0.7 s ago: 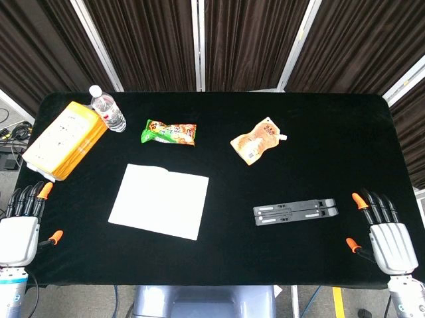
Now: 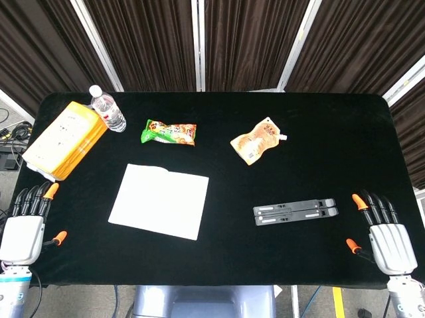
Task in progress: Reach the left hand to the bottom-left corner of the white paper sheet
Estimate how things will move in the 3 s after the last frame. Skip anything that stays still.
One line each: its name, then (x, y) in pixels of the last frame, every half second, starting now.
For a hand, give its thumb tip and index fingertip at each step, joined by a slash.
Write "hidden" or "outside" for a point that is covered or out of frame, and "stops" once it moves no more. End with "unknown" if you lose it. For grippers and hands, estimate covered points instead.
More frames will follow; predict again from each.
open white notebook: (160, 201) (160, 201) (160, 201) (160, 201) (161, 201) (164, 199) (168, 194)
left robot hand: (65, 233)/(57, 184) (79, 237)/(78, 190) (108, 227)/(117, 189) (120, 224)/(128, 189) (123, 224)/(133, 191) (127, 221)/(138, 189) (134, 216)/(147, 184)

